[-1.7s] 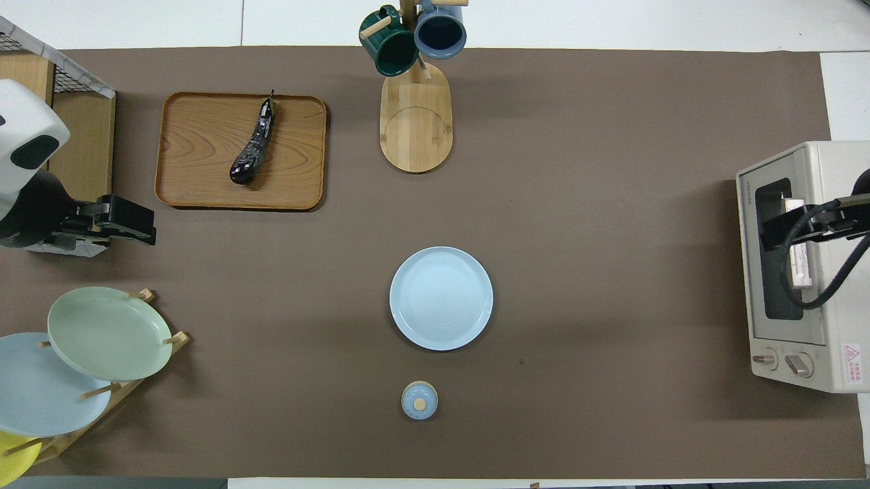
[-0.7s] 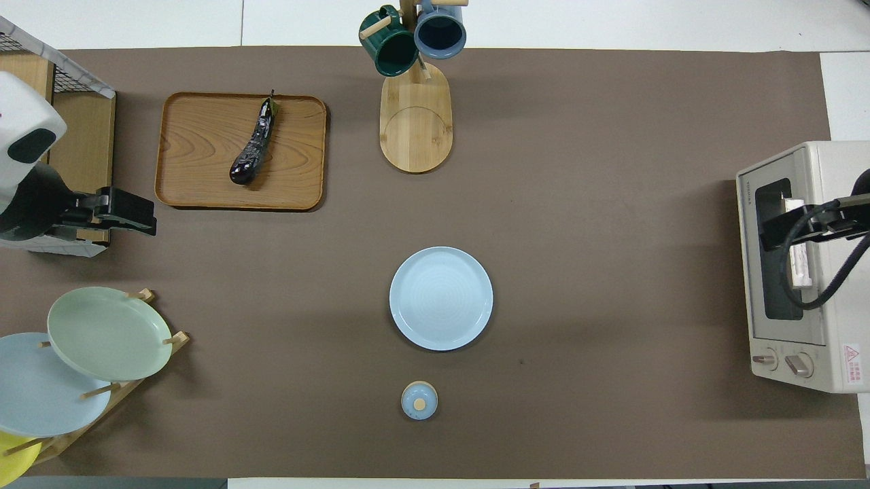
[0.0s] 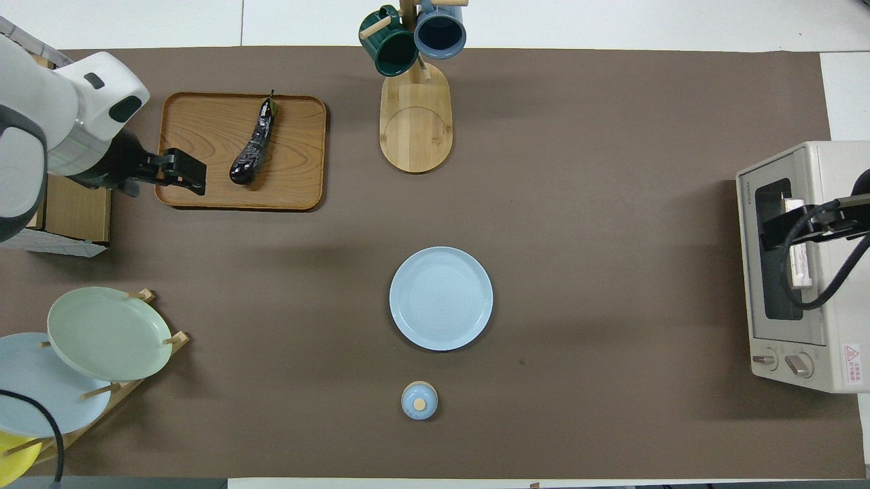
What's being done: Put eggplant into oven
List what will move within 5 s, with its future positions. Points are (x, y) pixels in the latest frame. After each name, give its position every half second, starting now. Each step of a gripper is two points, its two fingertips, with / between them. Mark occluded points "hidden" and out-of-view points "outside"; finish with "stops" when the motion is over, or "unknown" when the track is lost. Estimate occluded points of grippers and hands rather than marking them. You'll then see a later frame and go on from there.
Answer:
dark purple eggplant: (253, 143) (253, 143) (253, 143) (253, 143) (253, 143) (254, 141) (256, 143) (304, 177) (388, 236) (424, 267) (438, 280)
oven door with glass window: (779, 247) (779, 247) (779, 247) (779, 247) (779, 247) (779, 247) (779, 247) (779, 247) (779, 247) (758, 248) (731, 251)
robot's left gripper: (198, 185)/(136, 187) (238, 172)/(189, 166) (259, 167)/(214, 156) (266, 165)/(222, 153) (271, 168)/(229, 155) (262, 167)/(242, 160) (258, 162)/(235, 157) (316, 208)/(289, 207) (411, 264)/(385, 263) (450, 295)/(427, 294) (457, 299)/(435, 298)
robot's right gripper: (846, 230)/(769, 241) (846, 230)/(769, 241) (846, 230)/(769, 241) (845, 230)/(769, 241) (845, 230)/(769, 241) (812, 219)/(755, 232) (789, 236)/(786, 236) (801, 244)/(801, 244) (802, 248)/(801, 248) (787, 248)/(786, 248) (703, 248)/(703, 248)

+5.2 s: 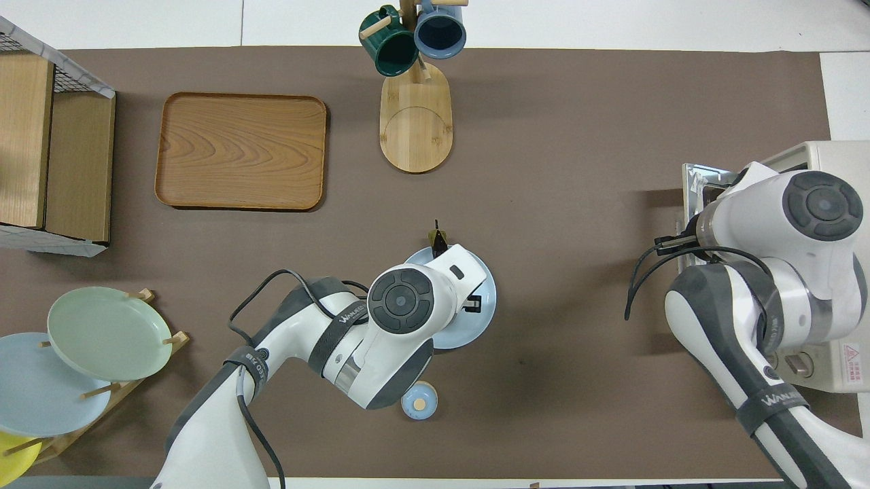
dark purple eggplant: (438, 280) (436, 280) (438, 283) (438, 283) (438, 283) hidden (437, 283) (435, 285) (459, 282) (550, 256) hidden
light blue plate: (444, 297) (447, 296) (447, 296) (447, 296) (447, 296) (447, 296) (446, 297) (444, 299) (467, 297) (565, 274) (710, 262)
robot's left gripper: (456, 299)/(434, 298) (453, 302)/(429, 300) (461, 299)/(411, 296) (347, 225)/(293, 224) (239, 183)/(181, 184) (187, 186)/(120, 188) (176, 207)/(105, 208) (169, 215)/(97, 216) (161, 216)/(88, 216) stops
robot's right gripper: (676, 245)/(675, 245) (657, 247)/(657, 247) (651, 248)/(650, 248) (638, 255)/(637, 255) (530, 260)/(509, 261) (395, 298)/(376, 299) (397, 300)/(377, 302) (405, 309)/(387, 312) (412, 310)/(410, 310) (493, 274)/(492, 274) (649, 265)/(647, 266)

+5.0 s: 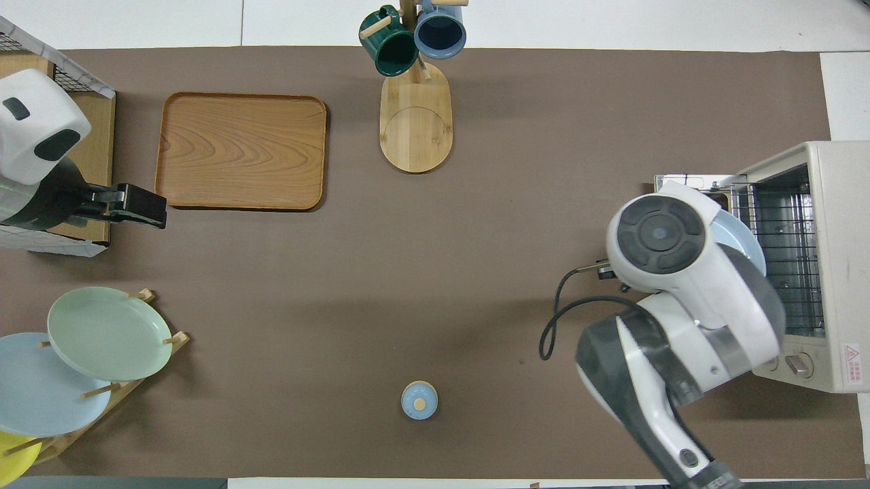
light blue plate: (707, 262) (770, 251) (776, 247) (769, 250) hidden (772, 253) (772, 253) (772, 253) (772, 253) (775, 253) hidden
oven door with glass window: (703, 255) (703, 255) (703, 255) (703, 255) (703, 255) (703, 255) (703, 255) (703, 255) (703, 255) (705, 254) (727, 250)
robot's right gripper: (644, 266)/(642, 266) (718, 260)/(716, 260) (727, 260)/(723, 261) (728, 253)/(712, 257) (653, 231)/(652, 231) (644, 238)/(643, 238) (649, 248)/(649, 248) (646, 250)/(645, 250) (646, 251)/(645, 251) (651, 248)/(651, 248) (701, 220)/(701, 220)

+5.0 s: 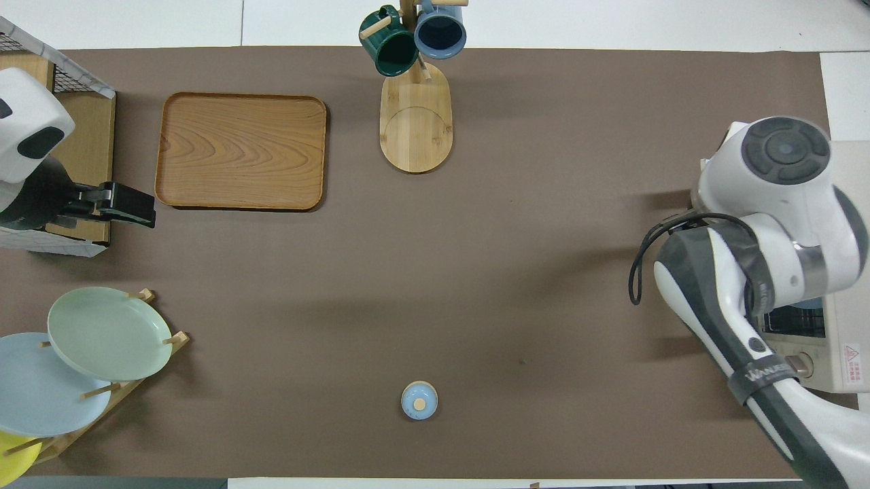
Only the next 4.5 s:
oven door with glass window: (725, 250) (766, 247) (779, 247) stops
robot's right gripper: (697, 221)/(697, 221) (783, 214)/(782, 214) (790, 226)/(789, 227) (786, 225)/(770, 229) (809, 221)/(743, 236) (817, 217)/(747, 232) (818, 217)/(747, 233) (815, 216)/(743, 233) (817, 217)/(744, 233) (828, 221)/(754, 231)

